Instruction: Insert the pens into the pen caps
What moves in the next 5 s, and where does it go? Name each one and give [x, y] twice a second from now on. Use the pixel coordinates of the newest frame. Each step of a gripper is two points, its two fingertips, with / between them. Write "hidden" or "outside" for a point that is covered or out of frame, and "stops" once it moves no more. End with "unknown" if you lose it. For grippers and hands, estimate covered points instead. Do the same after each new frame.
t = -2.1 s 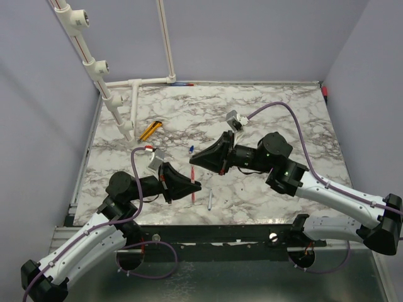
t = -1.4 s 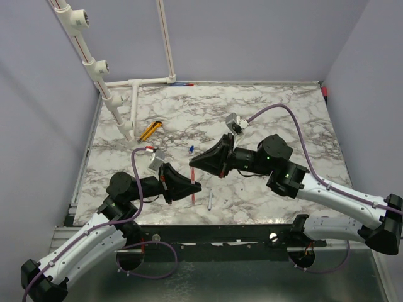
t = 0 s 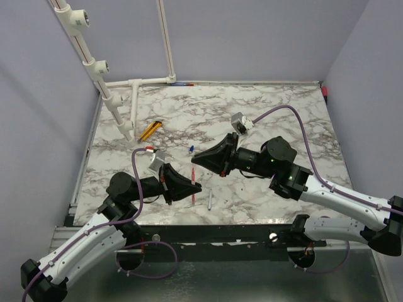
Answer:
robot's right gripper: [193, 157]/[193, 157] [192, 160]/[192, 160] [192, 161]/[192, 161] [191, 164]/[191, 164] [191, 166]/[191, 166] [192, 170]/[193, 167] [194, 165]/[199, 155] [185, 160]/[190, 154] [185, 162]/[188, 158] stops

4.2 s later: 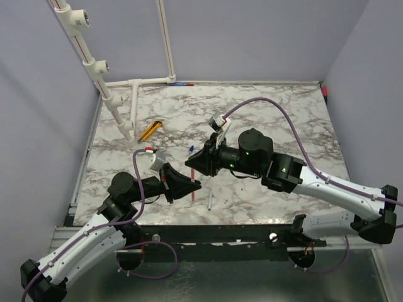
red pen: [193, 183] [192, 182] [193, 181] [194, 180] [194, 180] [190, 175] [188, 174] [185, 177] [180, 179] [177, 179] [175, 180]
translucent pink pen cap: [191, 165] [191, 165] [194, 164] [198, 163] [198, 163] [190, 157] [189, 156] hidden hidden hidden hidden
robot's left gripper: [201, 184]/[201, 184] [200, 183]/[200, 183] [200, 179]/[200, 179] [201, 179]/[201, 179] [202, 179]/[202, 179] [195, 172]/[195, 172] [196, 173]/[196, 173] [189, 176]/[189, 176] [182, 176]/[182, 176] [177, 178]/[180, 179] [175, 176]/[183, 177]
robot's right gripper: [186, 162]/[187, 160] [186, 163]/[186, 163] [189, 160]/[189, 160] [191, 161]/[191, 161] [192, 158]/[193, 158] [194, 155]/[203, 147] [217, 152]/[231, 147] [223, 171]/[239, 167] [223, 178]/[239, 173] stops

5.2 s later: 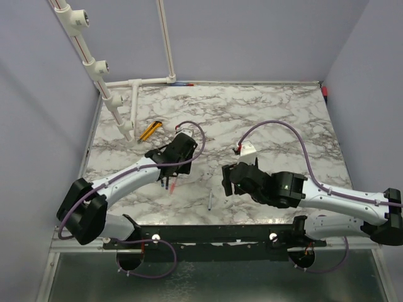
white pen: [210, 199] [210, 199] [210, 199] [210, 199] [210, 199] [210, 199] [211, 197] [215, 185] [221, 173] [211, 168] [202, 169]
robot's left gripper: [178, 165]/[187, 167] [175, 158]/[188, 161] [168, 162]/[181, 165] [169, 161]/[181, 165] [169, 161]/[181, 165] [169, 161]/[182, 165] [170, 161]/[183, 166] [178, 164]/[191, 169] [199, 171]/[207, 176] [209, 175]/[212, 181] [210, 174]/[211, 180]
robot's right gripper: [223, 181]/[240, 176] [215, 190]/[233, 184] [206, 193]/[219, 192] [208, 193]/[215, 194] [209, 192]/[215, 193] [211, 192]/[214, 193] [214, 192]/[214, 192] [215, 176]/[215, 176] [222, 163]/[222, 163] [211, 158]/[211, 158] [201, 159]/[201, 159]

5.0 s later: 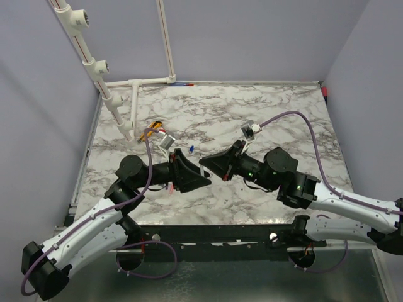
white pen: [201, 169] [200, 171] [200, 172] [194, 172] [182, 169] [171, 168] stops
robot's left gripper: [210, 174]/[211, 180] [209, 173]/[209, 176] [209, 174]/[209, 174] [206, 172]/[206, 172] [191, 168]/[191, 168] [180, 166]/[180, 166] stops
robot's right gripper: [201, 159]/[201, 159] [198, 162]/[198, 162] [198, 163]/[198, 163] [202, 161]/[206, 157] [198, 149]/[210, 145] [192, 146]/[205, 144] [186, 143]/[197, 143] [187, 149]/[196, 149] [193, 150]/[194, 150] [206, 157]/[206, 157] [220, 169]/[220, 169]

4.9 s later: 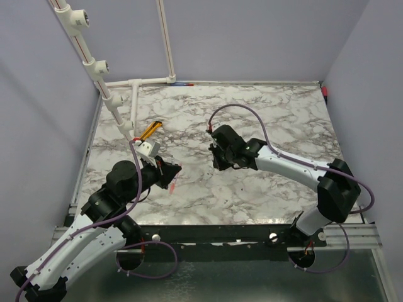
robot's right gripper: [216, 164]/[216, 164] [223, 177]/[223, 177] [226, 187]/[226, 187] [227, 193]/[226, 191] [226, 191]/[226, 184] [221, 173]/[229, 164] [226, 169]/[238, 170] [230, 182]/[242, 188] [225, 187]/[235, 193] [224, 187]/[231, 191] [227, 188]/[227, 188]

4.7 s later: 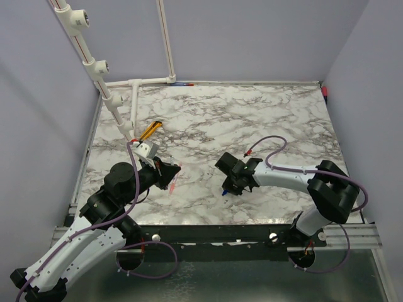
white pen: [171, 168] [177, 171] [184, 174] [193, 182] [196, 188] [196, 189] [196, 190] [196, 191] [195, 192] stops
blue pen cap: [225, 192] [225, 180] [224, 167] [214, 152] [202, 153] [197, 169] [195, 174] [195, 173] [195, 177] [195, 181] [195, 183]
robot's left gripper: [180, 167]/[180, 167] [181, 167]/[181, 167] [188, 171]/[188, 171] [202, 184]/[202, 184] [205, 191]/[205, 191] [205, 193]/[205, 193] [205, 193]/[205, 193] [205, 194]/[205, 194] [204, 195]/[204, 195] [203, 196]/[203, 196] [203, 198]/[203, 198]
robot's right gripper: [226, 188]/[229, 190] [229, 187]/[229, 187] [228, 166]/[228, 166] [217, 143]/[217, 143] [203, 146]/[203, 146] [197, 164]/[197, 164] [195, 168]/[195, 168] [194, 168]/[194, 168] [194, 172]/[194, 172] [194, 176]/[194, 176] [194, 179]/[194, 179]

